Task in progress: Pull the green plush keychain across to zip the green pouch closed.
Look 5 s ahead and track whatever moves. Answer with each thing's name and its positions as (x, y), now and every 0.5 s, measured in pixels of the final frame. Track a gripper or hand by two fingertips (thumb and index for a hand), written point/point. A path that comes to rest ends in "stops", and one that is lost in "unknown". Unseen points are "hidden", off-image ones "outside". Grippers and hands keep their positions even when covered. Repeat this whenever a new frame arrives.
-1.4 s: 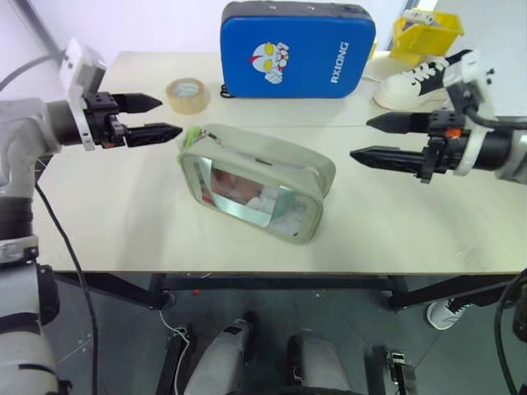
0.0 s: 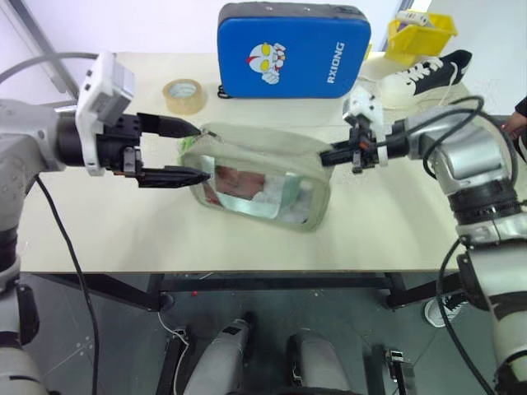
green pouch with clear window: (257, 176) (266, 157) (264, 153) (266, 153) (263, 156) (259, 157) stops
green plush keychain: (189, 145) (195, 138) (193, 135) (195, 138) (193, 139) (192, 137) (211, 128) (233, 119) (226, 118) stops
left gripper: (201, 132)/(211, 176) (198, 123)/(210, 165) (186, 114)/(203, 153) (162, 101)/(185, 132) (157, 112)/(183, 135) (178, 128)/(190, 141) (205, 123)/(212, 130) (223, 102)/(234, 115) (163, 71)/(186, 111) (193, 131)/(214, 160) (197, 139)/(210, 156)
right gripper: (319, 153)/(321, 162) (327, 121)/(330, 138) (354, 81)/(345, 112) (307, 118)/(300, 150) (291, 141)/(284, 157) (289, 143)/(281, 155) (287, 141)/(280, 153) (287, 139)/(279, 151) (281, 140)/(273, 151) (280, 140)/(273, 151) (281, 107)/(274, 135)
human hand: (501, 129)/(507, 139) (502, 130)/(506, 140) outside (514, 134)/(519, 144) (509, 133)/(514, 143) (493, 125)/(501, 137) (492, 124)/(500, 137) (497, 126)/(503, 139) (492, 125)/(497, 137) (490, 124)/(499, 137) (496, 125)/(502, 137)

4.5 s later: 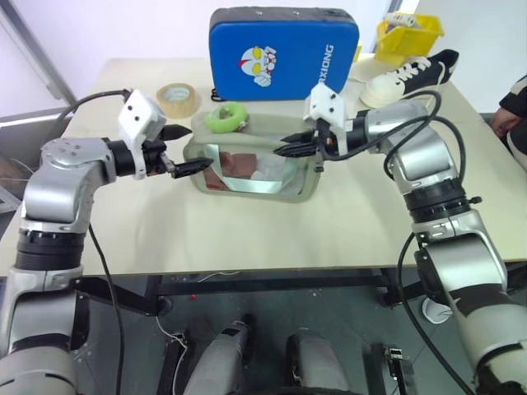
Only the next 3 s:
green pouch with clear window: (254, 157) (257, 157) (259, 157) (262, 157) (264, 156) (268, 155) (269, 155)
green plush keychain: (226, 118) (229, 118) (231, 118) (234, 120) (254, 106) (349, 107) hidden
left gripper: (193, 131)/(214, 160) (197, 139)/(210, 156) (202, 148)/(206, 152) (204, 148)/(209, 152) (206, 148)/(210, 151) (210, 149)/(215, 152) (212, 149)/(217, 153)
right gripper: (280, 140)/(273, 151) (281, 107)/(274, 135) (282, 75)/(275, 118) (238, 108)/(235, 137) (257, 106)/(251, 119) (346, 112)/(344, 121) (335, 154)/(333, 171)
human hand: (490, 124)/(499, 137) (496, 125)/(502, 137) (502, 127)/(505, 137) (501, 132)/(506, 143) stops

